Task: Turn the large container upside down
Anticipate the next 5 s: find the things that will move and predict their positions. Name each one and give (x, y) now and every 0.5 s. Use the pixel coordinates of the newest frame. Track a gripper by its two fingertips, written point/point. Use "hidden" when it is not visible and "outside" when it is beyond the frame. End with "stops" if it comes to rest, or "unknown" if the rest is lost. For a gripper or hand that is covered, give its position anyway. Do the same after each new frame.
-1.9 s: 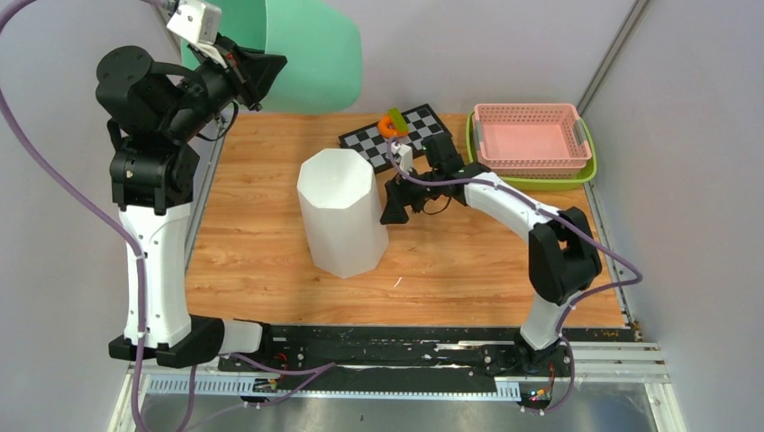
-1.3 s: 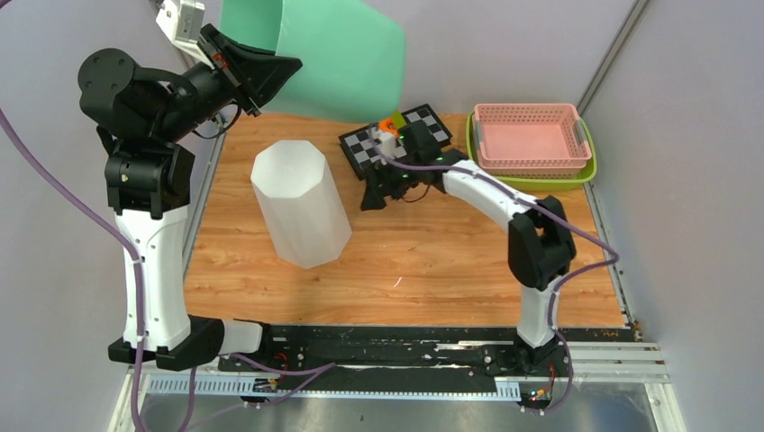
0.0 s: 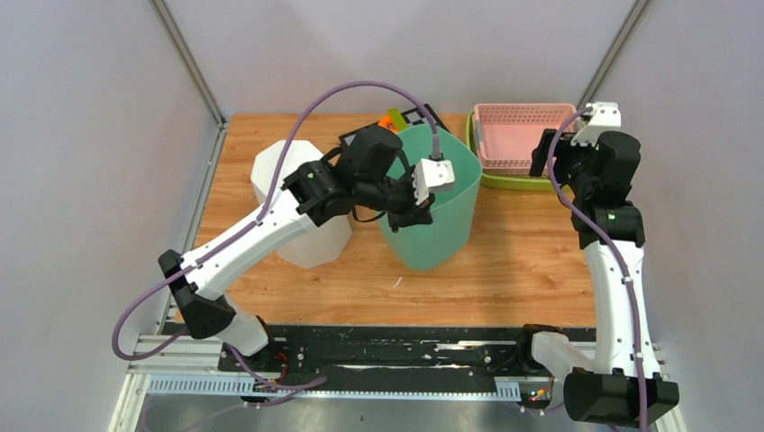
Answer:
large green bin: (430, 198) (429, 204) (430, 212) stops
white octagonal container: (301, 203) (301, 203) (301, 203) (301, 203) (301, 203) (301, 203) (301, 203) (298, 200) (288, 186) (276, 168) (271, 156)
robot's left gripper: (433, 219)/(433, 220) (437, 229)/(437, 230) (440, 225)/(441, 231) (437, 198)/(443, 241) (395, 154)/(411, 201) (313, 129)/(345, 160) (291, 155)/(324, 183) (280, 174)/(312, 201) (265, 162)/(298, 185) (254, 141)/(285, 161) (251, 126)/(286, 146)
robot's right gripper: (535, 151)/(574, 153) (531, 156)/(569, 157) (529, 157)/(566, 158) (529, 157)/(566, 158) (526, 158)/(563, 159) (521, 160)/(557, 160) (520, 160)/(556, 160) stops

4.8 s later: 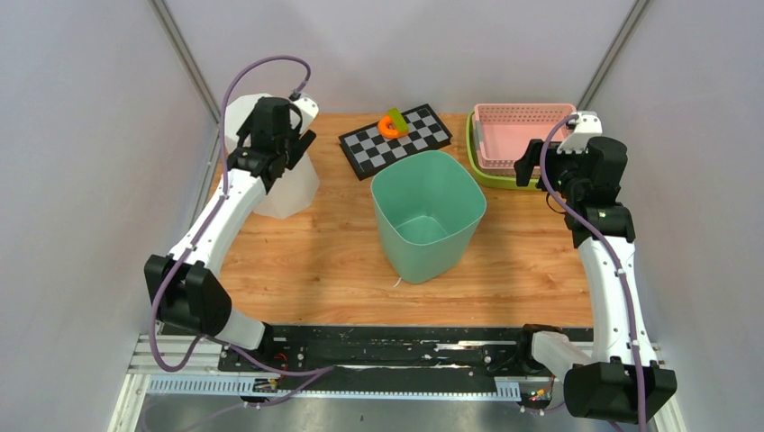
white octagonal container: (271, 156) (271, 156) (270, 154) (270, 149) (271, 146) (271, 146) (263, 137) (254, 127) (249, 121) stops
robot's left gripper: (252, 127)/(284, 147) (225, 132)/(268, 147) (225, 152)/(263, 163) (230, 142)/(266, 153) (231, 127)/(271, 138) (248, 123)/(284, 139) (245, 113)/(279, 128) (239, 95)/(271, 111) (237, 86)/(268, 102) (236, 83)/(271, 100) (252, 116)/(290, 136)
robot's right gripper: (517, 163)/(552, 163) (516, 163)/(551, 163) (516, 163)/(551, 163) (515, 164)/(550, 163) (514, 164)/(549, 164) (514, 164)/(548, 164) (514, 164)/(548, 164) (513, 165)/(547, 165) (512, 166)/(545, 167) (510, 166)/(544, 164) (499, 178)/(531, 158)

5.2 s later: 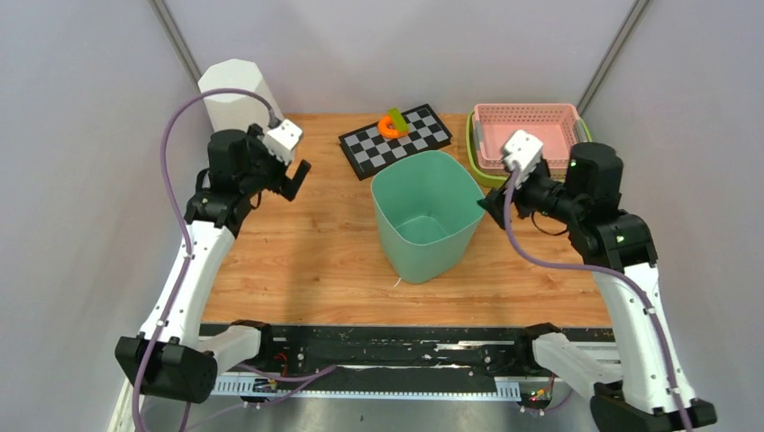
large green bin: (429, 216) (429, 216) (429, 216) (428, 217) (424, 221) (411, 220) (403, 218) (401, 217) (406, 220) stops
robot's left gripper: (272, 150)/(304, 173) (294, 193)/(316, 223) (300, 212)/(319, 242) stops
robot's right gripper: (479, 200)/(503, 169) (447, 251)/(448, 214) (428, 262)/(424, 234) (425, 260)/(422, 251) (424, 267)/(424, 267) (417, 267)/(417, 267) (408, 262)/(408, 262) (402, 252)/(402, 252) (401, 225)/(401, 225) (400, 210)/(400, 210) (402, 195)/(402, 195)

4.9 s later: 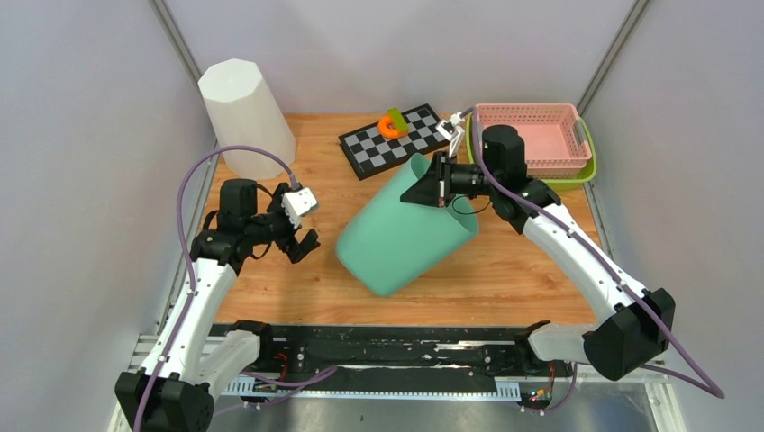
robot's left gripper: (302, 212)/(320, 243) (302, 212)/(320, 243) (302, 212)/(321, 243) (303, 213)/(321, 244) (303, 213)/(321, 244) (303, 213)/(321, 244) (303, 213)/(321, 244) (313, 216)/(329, 245) (320, 206)/(337, 231) (325, 191)/(346, 214) (332, 186)/(355, 205)
robot's right gripper: (401, 196)/(401, 196) (417, 175)/(417, 175) (430, 166)/(431, 166) (439, 165)/(442, 167) (439, 172)/(445, 175) (439, 176)/(450, 182) (443, 169)/(463, 174) (448, 180)/(470, 177) (453, 194)/(474, 185) (450, 215)/(467, 204) (441, 219)/(456, 208)

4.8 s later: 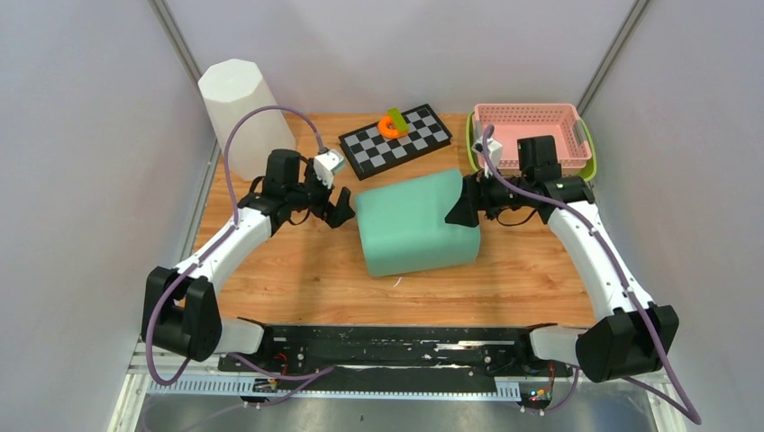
large green bin: (418, 223) (418, 223) (418, 223) (418, 223) (418, 223) (418, 223) (415, 223) (401, 224) (394, 226) stops
robot's left gripper: (333, 193)/(355, 213) (328, 178)/(354, 194) (321, 173)/(349, 188) (323, 179)/(350, 197) (327, 195)/(349, 209) (336, 200)/(353, 214) (337, 200)/(354, 214) (338, 202)/(354, 216) (335, 206)/(351, 221) (333, 215)/(348, 230) (338, 216)/(351, 229)
robot's right gripper: (446, 219)/(461, 208) (426, 219)/(439, 207) (426, 208)/(443, 192) (455, 213)/(476, 200) (447, 224)/(463, 212) (453, 216)/(473, 203) (452, 216)/(472, 204) (428, 227)/(445, 214) (430, 221)/(448, 205) stops

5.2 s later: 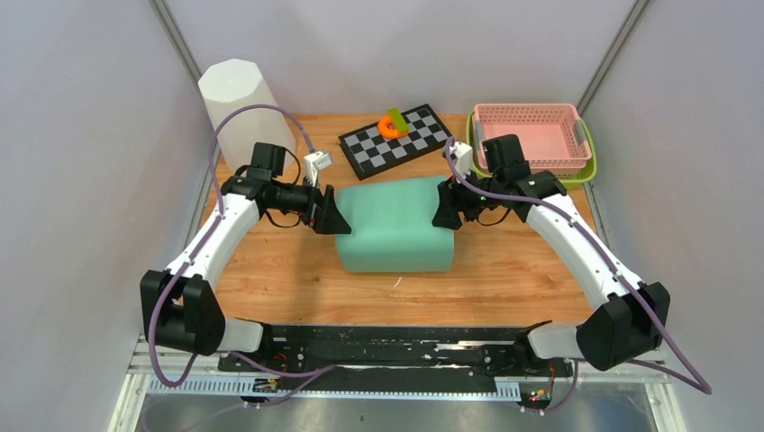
large green bin: (395, 226) (394, 222) (394, 206) (389, 204) (379, 202) (378, 196) (364, 196) (349, 197) (330, 199) stops
robot's left gripper: (339, 217)/(352, 229) (338, 214)/(352, 223) (337, 205)/(352, 214) (334, 199)/(350, 208) (328, 195)/(345, 207) (325, 194)/(345, 205) (321, 181)/(342, 194) (312, 179)/(336, 191) (302, 169)/(330, 182) (302, 166)/(330, 178) (308, 166)/(335, 178)
robot's right gripper: (433, 222)/(446, 210) (427, 225)/(441, 213) (423, 225)/(437, 215) (419, 222)/(433, 213) (409, 220)/(421, 216) (397, 210)/(406, 209) (391, 210)/(399, 211) (377, 213)/(384, 216) (360, 223)/(367, 228) (356, 228)/(364, 233) (362, 228)/(370, 234)

